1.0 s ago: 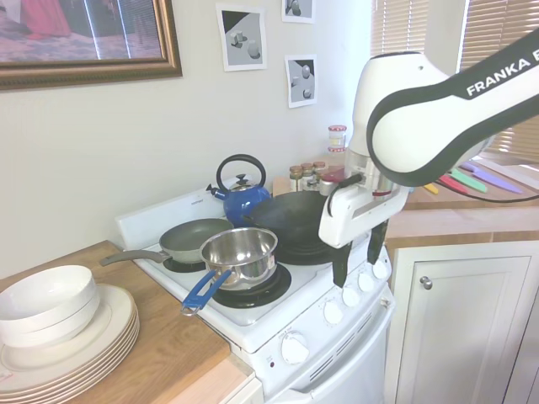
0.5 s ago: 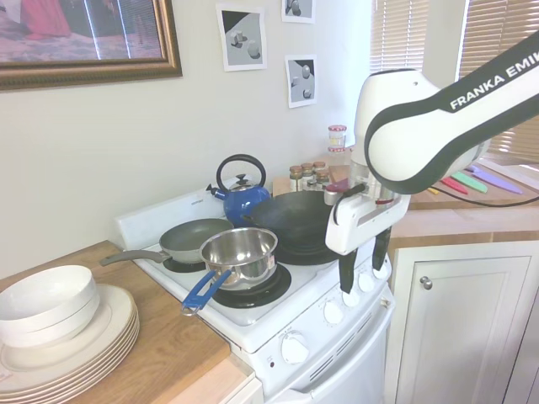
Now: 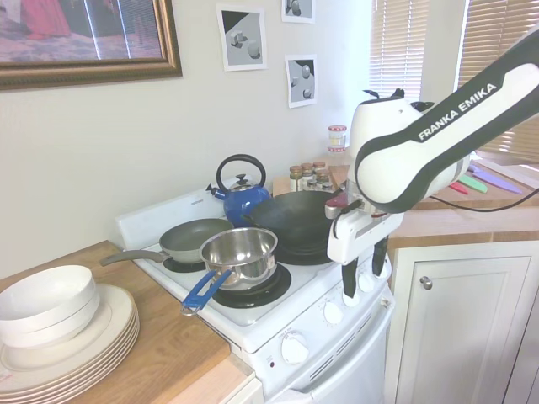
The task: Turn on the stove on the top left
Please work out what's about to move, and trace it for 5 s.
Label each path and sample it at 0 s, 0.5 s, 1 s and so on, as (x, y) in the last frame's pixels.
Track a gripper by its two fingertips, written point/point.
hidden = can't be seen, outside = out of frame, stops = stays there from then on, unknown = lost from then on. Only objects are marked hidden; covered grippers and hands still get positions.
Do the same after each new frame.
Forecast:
gripper: (375, 273)/(352, 291) (370, 277)/(357, 288) (364, 282)/(360, 285) (363, 285)/(362, 285) (360, 288)/(360, 288) (357, 286)/(357, 286) (355, 287)/(355, 287) (353, 288)/(353, 288) (346, 293)/(346, 293) (345, 295)/(345, 295) (349, 298)/(349, 298)

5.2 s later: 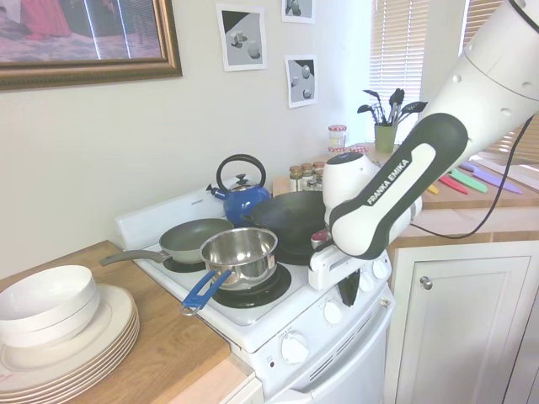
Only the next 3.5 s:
gripper: (350, 301)/(350, 301) (353, 301)/(353, 301) (354, 306)/(354, 306) (349, 307)/(349, 307) (356, 293)/(356, 293) (361, 289)/(361, 289) (360, 283)/(360, 283) (363, 281)/(357, 285)

